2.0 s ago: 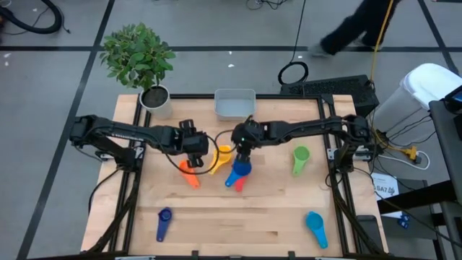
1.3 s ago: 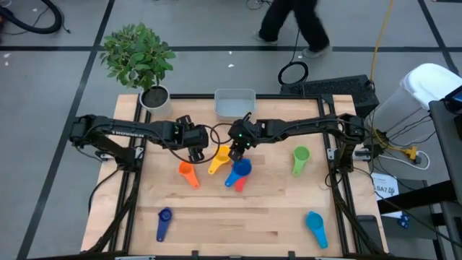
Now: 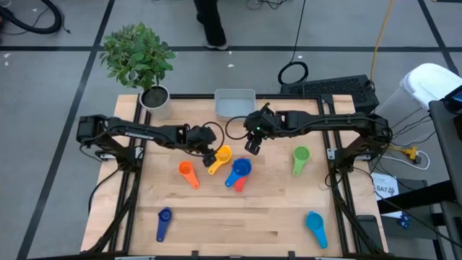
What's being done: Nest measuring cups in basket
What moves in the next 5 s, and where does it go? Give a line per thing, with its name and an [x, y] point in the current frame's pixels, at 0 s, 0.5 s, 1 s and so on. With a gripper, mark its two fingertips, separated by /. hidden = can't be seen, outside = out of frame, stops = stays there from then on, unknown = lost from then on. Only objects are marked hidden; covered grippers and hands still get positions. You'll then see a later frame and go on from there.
yellow measuring cup: [221, 158] [220, 159] [218, 163] [221, 164] [226, 164] [232, 166] [234, 165] [237, 164] [237, 164] [238, 166] [238, 168]
robot's left gripper: [212, 144]/[217, 152] [213, 149]/[219, 157] [217, 153]/[219, 156] [218, 154]/[219, 155] [228, 156]/[228, 157] [232, 158]/[232, 159] [234, 157]/[234, 157] [237, 153]/[238, 154] [239, 155]/[240, 156] [240, 156]/[241, 158] [238, 159]/[240, 161]
robot's right gripper: [245, 134]/[248, 128] [246, 136]/[248, 130] [245, 139]/[248, 132] [251, 135]/[253, 128] [256, 135]/[259, 128] [254, 142]/[256, 135] [253, 148]/[255, 141] [253, 151]/[255, 144] stops

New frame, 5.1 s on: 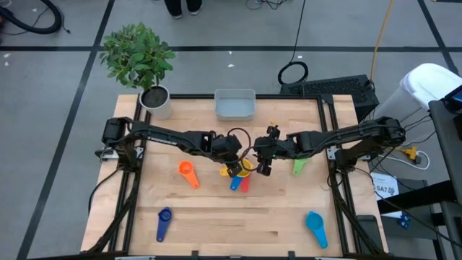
robot's left gripper: [238, 157]/[240, 160] [234, 154]/[235, 157] [234, 157]/[236, 160] [238, 160]/[239, 163] [238, 160]/[240, 164] [225, 162]/[227, 165] [213, 155]/[214, 159] [216, 164]/[217, 167] [221, 166]/[221, 170] [220, 164]/[221, 167] [220, 160]/[221, 163]
robot's right gripper: [252, 155]/[254, 148] [245, 170]/[246, 163] [248, 170]/[248, 166] [249, 164]/[249, 164] [247, 165]/[247, 165] [247, 164]/[247, 164] [260, 174]/[260, 174] [255, 186]/[255, 186] [253, 186]/[253, 186] stops

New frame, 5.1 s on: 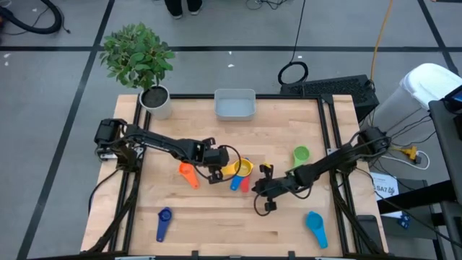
robot's left gripper: [221, 160]/[222, 164] [223, 166]/[223, 170] [227, 171]/[228, 175] [232, 173]/[233, 176] [219, 169]/[219, 172] [184, 159]/[186, 162] [179, 163]/[182, 172] [179, 159]/[184, 169] [180, 151]/[186, 159] stops
robot's right gripper: [251, 190]/[251, 190] [246, 188]/[246, 188] [242, 185]/[242, 185] [240, 183]/[240, 183] [240, 183]/[240, 183] [252, 168]/[252, 167] [276, 159]/[278, 151] [298, 147]/[304, 142] [307, 148]/[314, 145] [307, 149]/[313, 146] [303, 154]/[311, 150]

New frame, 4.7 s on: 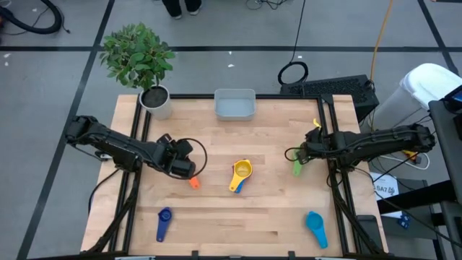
green measuring cup: [300, 160] [299, 161] [297, 163] [295, 166] [270, 169] [253, 171] [249, 171] [247, 172] stops
robot's left gripper: [181, 147]/[188, 156] [183, 150]/[189, 159] [178, 153]/[184, 162] [177, 155]/[184, 163] [179, 155]/[186, 164] [180, 155]/[187, 164] [188, 156]/[195, 164] stops
robot's right gripper: [305, 150]/[313, 147] [303, 153]/[311, 150] [299, 161]/[307, 157] [293, 158]/[294, 158] [266, 153]/[266, 153] [250, 162]/[250, 162] [246, 160]/[246, 160] [245, 163]/[245, 162] [243, 164]/[244, 162] [241, 167]/[243, 162] [239, 167]/[243, 161]

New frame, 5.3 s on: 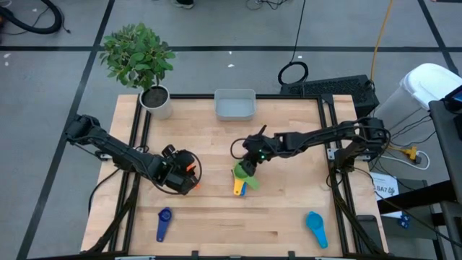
robot's left gripper: [189, 158]/[196, 167] [189, 158]/[196, 167] [189, 158]/[196, 167] [189, 158]/[196, 167] [189, 158]/[196, 167] [189, 158]/[196, 167] [189, 158]/[196, 166] [189, 159]/[196, 167] [195, 159]/[202, 168] [202, 166]/[208, 175] [217, 171]/[222, 181]
robot's right gripper: [238, 164]/[242, 158] [242, 159]/[245, 152] [240, 155]/[243, 150] [238, 161]/[239, 157] [239, 163]/[239, 163] [243, 163]/[243, 163] [236, 165]/[236, 165] [240, 160]/[240, 160] [259, 171]/[259, 171] [259, 176]/[259, 176] [254, 180]/[254, 180]

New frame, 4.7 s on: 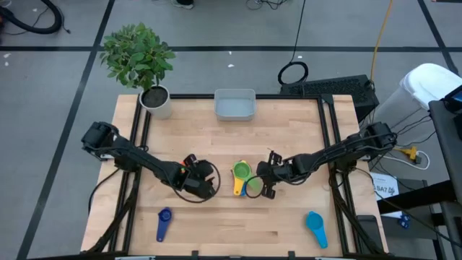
robot's left gripper: [209, 168]/[214, 177] [223, 174]/[228, 183] [229, 173]/[234, 182] [230, 173]/[235, 182] [225, 171]/[229, 180] [215, 164]/[220, 174] [207, 171]/[210, 183] [207, 171]/[210, 182] [207, 172]/[210, 183] stops
robot's right gripper: [259, 177]/[259, 177] [254, 182]/[254, 182] [246, 188]/[246, 188] [241, 187]/[241, 187] [244, 187]/[244, 187] [274, 178]/[274, 178] [304, 202]/[304, 202] [316, 219]/[318, 210] [315, 223]/[317, 216] [315, 220]/[317, 213] [312, 219]/[314, 212]

